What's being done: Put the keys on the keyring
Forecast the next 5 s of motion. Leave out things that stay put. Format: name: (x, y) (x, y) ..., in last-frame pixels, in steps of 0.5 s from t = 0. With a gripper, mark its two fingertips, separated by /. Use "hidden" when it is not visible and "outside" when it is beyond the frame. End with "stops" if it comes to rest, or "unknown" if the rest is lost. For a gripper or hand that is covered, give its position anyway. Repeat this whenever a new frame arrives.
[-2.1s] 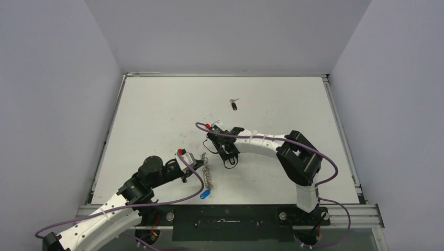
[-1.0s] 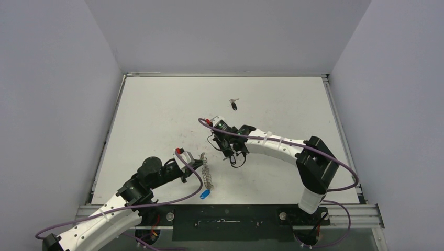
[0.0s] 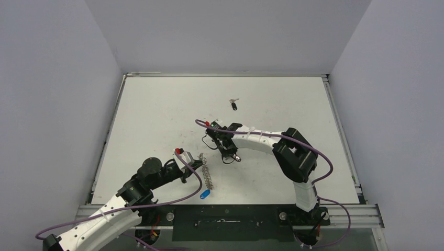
key with blue tag: (205, 194) (205, 194) (205, 194) (205, 194) (206, 193) (206, 193) (206, 193) (206, 193) (207, 193) (212, 189) (214, 188)
robot's right gripper: (229, 154)/(231, 153) (230, 151)/(232, 150) (230, 146)/(231, 145) (223, 154)/(224, 153) (217, 161)/(217, 160) (212, 166)/(212, 164) (208, 165)/(209, 163) (207, 162)/(208, 161) (207, 160)/(208, 158) stops

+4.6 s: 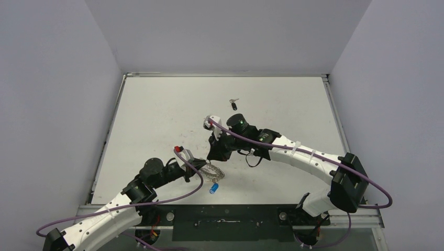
robot's right gripper: (208, 157)/(208, 156) (209, 157)/(209, 156) (212, 159)/(218, 149) (216, 161)/(220, 146) (211, 161)/(210, 149) (209, 163)/(207, 154) (208, 164)/(207, 159) (208, 163)/(207, 161) (208, 160)/(208, 158) (213, 160)/(213, 158) (214, 162)/(214, 160)

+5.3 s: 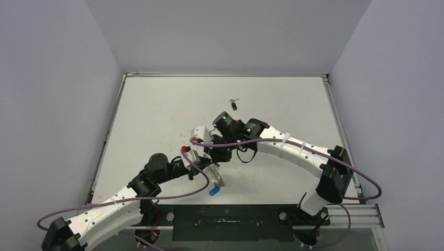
robot's left gripper: (211, 160)/(212, 162) (209, 160)/(210, 161) (209, 161)/(210, 162) (210, 160)/(210, 161) (209, 160)/(209, 161) (209, 160)/(209, 161) (208, 160)/(209, 161) (204, 154)/(209, 164) (206, 156)/(209, 163) (210, 156)/(212, 161) (212, 156)/(213, 159)

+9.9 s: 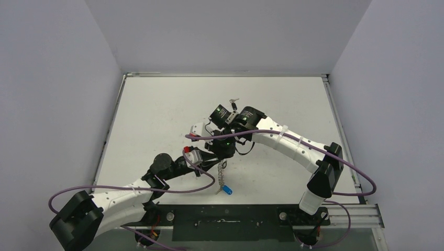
large metal keyring disc: (221, 169) (220, 169) (219, 169) (224, 170) (225, 170) (225, 170) (224, 170) (216, 172) (210, 174) (210, 174) (208, 178)
key with blue tag: (225, 190) (225, 190) (225, 189) (227, 192) (228, 193) (228, 193) (227, 193) (224, 193) (221, 193) (221, 193) (216, 199)
key with black tag: (224, 164) (223, 163) hidden (226, 164) (226, 164) (226, 164) (225, 165) (219, 168) (214, 171) (214, 171) (213, 176)
robot's left gripper: (219, 155)/(220, 160) (220, 157)/(221, 159) (217, 157)/(218, 158) (214, 153)/(215, 156) (200, 150)/(211, 161) (194, 166)/(207, 169) (195, 166)/(206, 166) (192, 162)/(203, 163) (203, 162)/(211, 166) (205, 158)/(212, 162) (199, 159)/(208, 163)
robot's right gripper: (220, 159)/(220, 157) (219, 160)/(220, 158) (220, 155)/(222, 146) (224, 157)/(225, 145) (243, 135)/(259, 125) (245, 159)/(259, 159) (223, 167)/(231, 167) (222, 160)/(234, 159) (229, 162)/(235, 162) (223, 168)/(225, 168) (223, 182)/(227, 181)

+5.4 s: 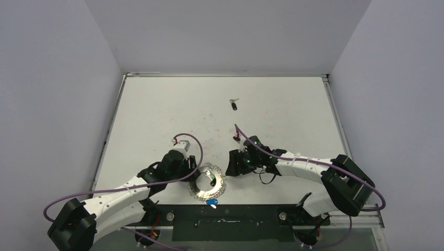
large metal keyring disc: (207, 182) (209, 176) (211, 171) (213, 166) (215, 161) (218, 157) (222, 158) (224, 159) (219, 163) (216, 165) (214, 165)
key with blue tag: (212, 202) (209, 199) (207, 195) (207, 190) (207, 184) (208, 179) (211, 173) (214, 170) (213, 182) (210, 185) (207, 186)
key with black tag: (212, 180) (214, 176) (216, 171) hidden hidden hidden hidden (218, 173) stops
robot's left gripper: (189, 172)/(199, 173) (192, 170)/(195, 170) (199, 158)/(201, 158) (194, 150)/(202, 153) (191, 152)/(199, 155) (193, 153)/(200, 156) (196, 155)/(202, 159) (198, 150)/(204, 155) (200, 149)/(207, 157) stops
robot's right gripper: (226, 174)/(234, 172) (226, 176)/(232, 174) (227, 177)/(235, 172) (227, 169)/(233, 166) (227, 168)/(228, 167) (223, 149)/(224, 148) (215, 150)/(217, 149) (217, 154)/(218, 153) (217, 151)/(218, 149) (213, 154)/(214, 153) (211, 155)/(216, 149)

